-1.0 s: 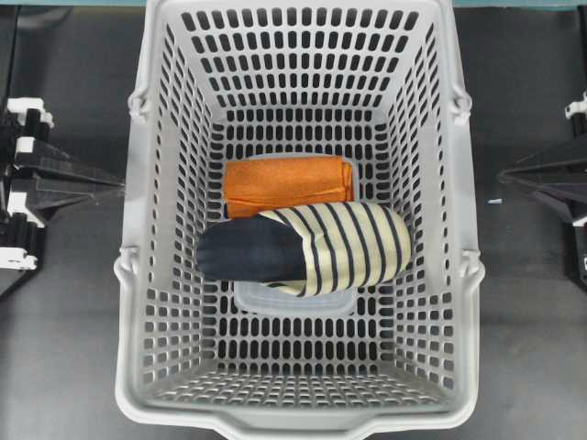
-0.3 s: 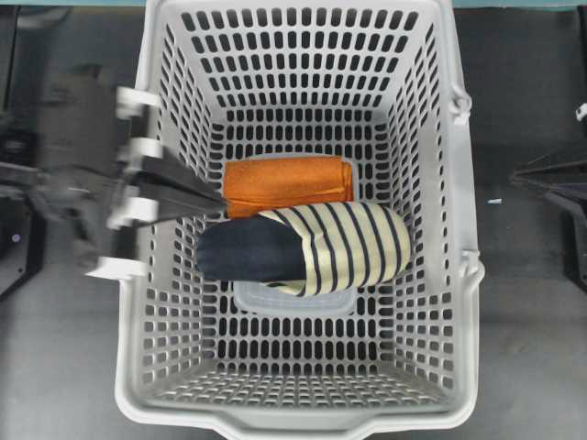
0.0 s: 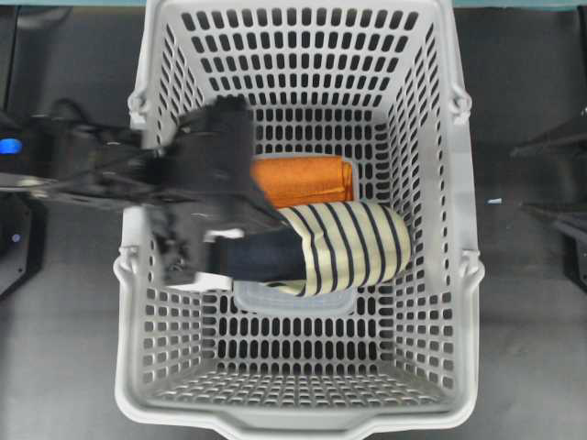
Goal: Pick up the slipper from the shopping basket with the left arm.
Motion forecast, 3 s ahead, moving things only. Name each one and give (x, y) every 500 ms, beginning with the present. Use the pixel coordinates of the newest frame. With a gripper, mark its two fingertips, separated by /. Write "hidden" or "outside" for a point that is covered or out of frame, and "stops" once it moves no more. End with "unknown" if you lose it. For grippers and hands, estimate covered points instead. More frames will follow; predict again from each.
striped cream and navy slipper: (304, 248) (304, 248) (304, 248) (304, 248) (316, 258) (315, 256) (313, 253)
left gripper: (282, 219)/(281, 227) (293, 205)/(290, 264) (298, 202)/(295, 280) (300, 206)/(297, 284) (304, 216)/(298, 272) (304, 211)/(297, 263) (302, 206)/(295, 258)
right gripper: (510, 152)/(522, 207) (513, 151)/(524, 209) (513, 153)/(524, 212) (511, 157)/(523, 216) stops

